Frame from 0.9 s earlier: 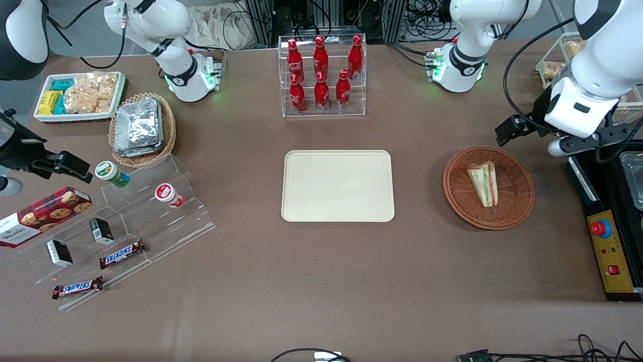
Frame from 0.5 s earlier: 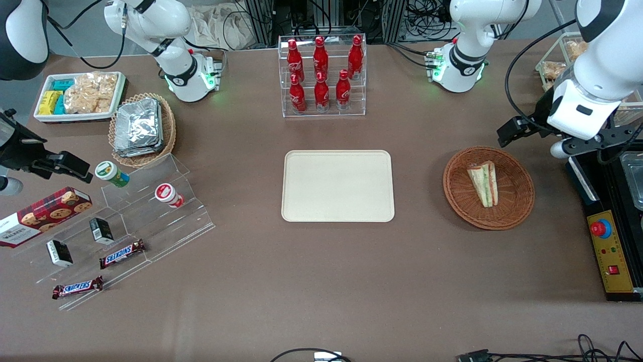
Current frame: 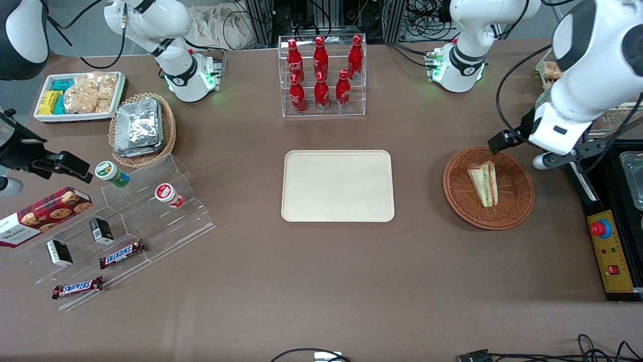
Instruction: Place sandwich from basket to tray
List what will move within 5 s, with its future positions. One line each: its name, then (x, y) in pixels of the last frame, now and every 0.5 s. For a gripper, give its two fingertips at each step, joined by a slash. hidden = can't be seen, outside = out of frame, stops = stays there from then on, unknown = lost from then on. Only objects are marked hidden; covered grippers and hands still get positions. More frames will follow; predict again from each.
wrapped triangular sandwich: (484, 183) (484, 183) (484, 183) (484, 183) (486, 184) (487, 183) (517, 173) (544, 156) (475, 163) (397, 171) (379, 186)
gripper: (494, 152)/(528, 142) (483, 169)/(510, 159) (476, 175)/(502, 167) (471, 178)/(496, 171) (477, 178)/(497, 172) (483, 177)/(492, 174) (511, 165)/(518, 163) (544, 141)/(552, 139) (427, 134)/(435, 133) (379, 145)/(386, 144) (375, 172)/(381, 172)

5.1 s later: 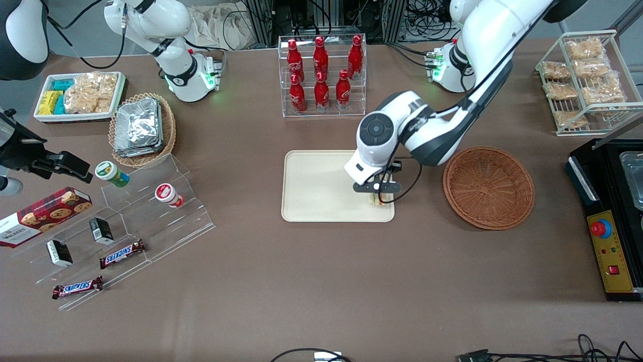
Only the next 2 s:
gripper: (376, 175)/(382, 175) (374, 183)/(380, 183) (373, 184)/(382, 183) (365, 184)/(392, 182) (373, 185)/(402, 181)

